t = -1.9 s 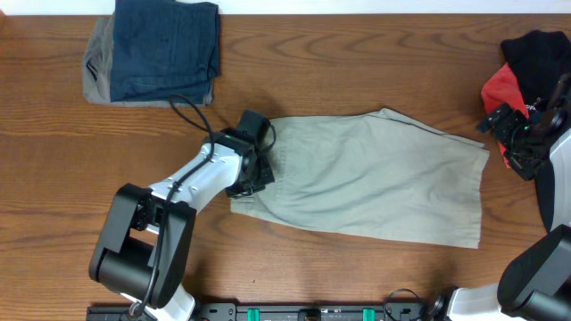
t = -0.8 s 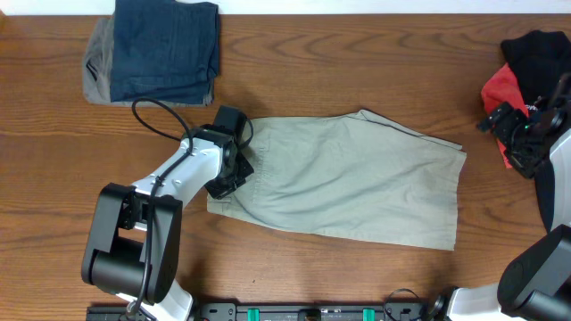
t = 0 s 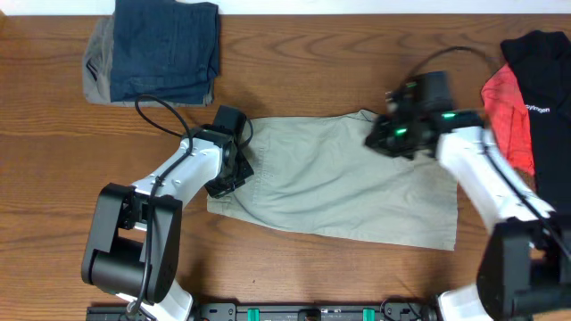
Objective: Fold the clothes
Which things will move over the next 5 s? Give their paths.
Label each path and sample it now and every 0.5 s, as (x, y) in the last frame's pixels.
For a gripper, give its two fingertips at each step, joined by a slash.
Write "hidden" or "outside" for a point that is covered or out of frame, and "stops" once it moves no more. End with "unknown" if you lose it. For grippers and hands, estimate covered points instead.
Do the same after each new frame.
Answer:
khaki shorts: (340, 178) (340, 178) (346, 175) (348, 173) (348, 172) (348, 172) (347, 166) (346, 152) stops
robot's left gripper: (235, 181)/(236, 181) (236, 181)/(236, 181) (237, 180)/(238, 180) (246, 166)/(247, 166) (245, 168)/(245, 167) (242, 169)/(243, 168) (242, 169)/(243, 168) (243, 169)/(244, 168) (237, 160)/(238, 160) (265, 165)/(265, 164) (274, 182)/(275, 181)
robot's right gripper: (361, 145)/(361, 145) (352, 177)/(352, 177) (375, 172)/(375, 172) (418, 142)/(418, 142) (434, 168)/(434, 168) (424, 206)/(424, 206) (422, 191)/(424, 193) (423, 159)/(427, 162) (446, 145)/(446, 145) (360, 146)/(371, 148) (353, 172)/(353, 172)

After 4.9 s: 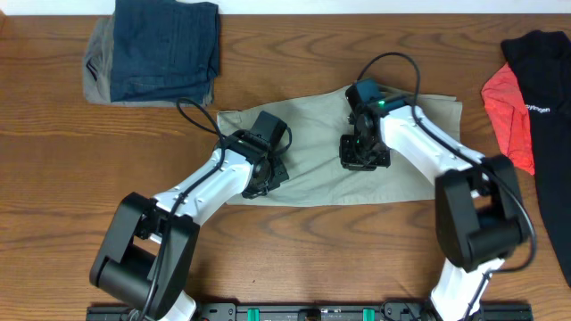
khaki shorts: (346, 150) (357, 157) (373, 160) (368, 159) (358, 156) (347, 154) (347, 154) (330, 157) (322, 159) (315, 160) (316, 160)
robot's left gripper: (274, 181)/(275, 181) (260, 186)/(260, 186) (240, 179)/(240, 179) (283, 171)/(284, 171) (287, 182)/(288, 182) (265, 177)/(266, 177) (257, 179)/(258, 178) (224, 177)/(224, 177) (215, 160)/(218, 159) (233, 163)/(249, 156) (220, 169)/(252, 154)
robot's right gripper: (352, 169)/(352, 170) (371, 181)/(371, 181) (393, 183)/(393, 183) (381, 173)/(381, 173) (364, 176)/(364, 176) (400, 188)/(400, 188) (410, 187)/(410, 187) (448, 193)/(448, 193) (444, 160)/(444, 160) (388, 144)/(390, 144) (391, 156)/(391, 156)

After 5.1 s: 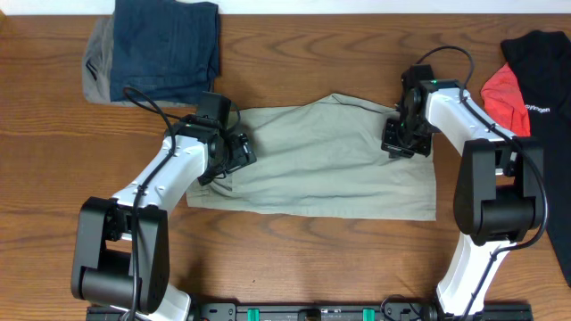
khaki shorts: (316, 160) (332, 161) (334, 161) stops
robot's left gripper: (218, 168)/(250, 154) (204, 167)/(235, 150) (219, 167)/(230, 161) (230, 174)/(237, 171) (228, 179)/(231, 177) (179, 179)/(215, 163) (182, 171)/(218, 154) (182, 170)/(214, 153) (193, 168)/(221, 154) (203, 173)/(229, 159) (219, 169)/(241, 158)
robot's right gripper: (394, 157)/(394, 157) (423, 157)/(423, 157) (425, 141)/(425, 141) (404, 141)/(404, 141) (401, 158)/(401, 158) (416, 165)/(417, 165) (435, 142)/(474, 159) (461, 142)/(500, 163) stops

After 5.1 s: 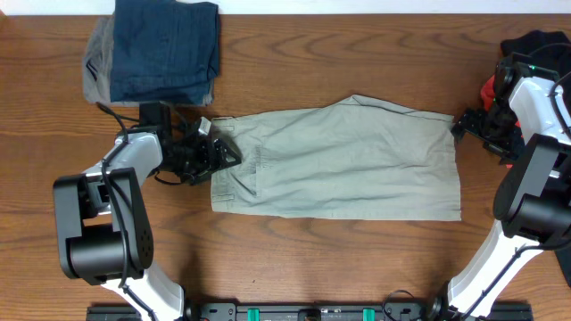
khaki shorts: (338, 162) (343, 162) (341, 164) (307, 164) (285, 158) (304, 160) (313, 166) (308, 165) (297, 163) (298, 160) (316, 163)
robot's left gripper: (221, 169)/(241, 159) (228, 170)/(231, 169) (224, 176)/(225, 175) (194, 151)/(194, 151) (198, 120)/(199, 120) (268, 132)/(269, 133) (313, 145)/(314, 145) (262, 145)/(263, 145) (215, 121)/(216, 121) (228, 115)/(229, 115) (282, 128)/(283, 128)

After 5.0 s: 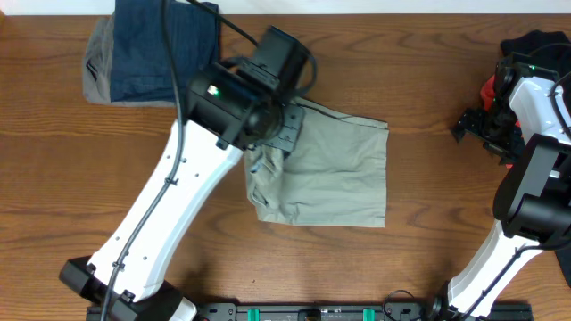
khaki shorts: (316, 163) (334, 171) (329, 170) (287, 160) (257, 154) (267, 163) (281, 168) (295, 173) (307, 178) (317, 183) (326, 186)
robot's left gripper: (282, 128)/(283, 128) (326, 144)/(327, 145) (277, 134)/(278, 135) (197, 102)/(199, 102) (208, 95)/(210, 95) (233, 117)/(234, 117) (260, 129)/(261, 129) (288, 139)/(289, 139) (312, 150)/(313, 150) (337, 161)/(338, 162) (350, 175)/(351, 175)

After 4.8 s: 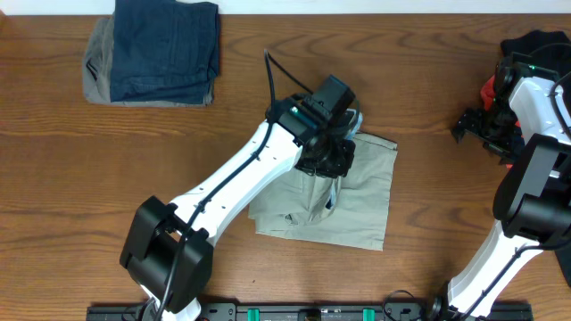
khaki shorts: (324, 185) (328, 187) (333, 188) (337, 190) (337, 190) (337, 190) (337, 190) (337, 190) (337, 190) (333, 186) (330, 182)
robot's left gripper: (344, 171)/(345, 172) (362, 183)/(363, 183) (358, 186)/(379, 193) (320, 174)/(339, 176) (338, 197)/(366, 214) (356, 199)/(382, 223) (366, 215)/(391, 241) (369, 212)/(391, 240) (362, 198)/(384, 225) (374, 214)/(377, 218) (356, 197)/(356, 198)

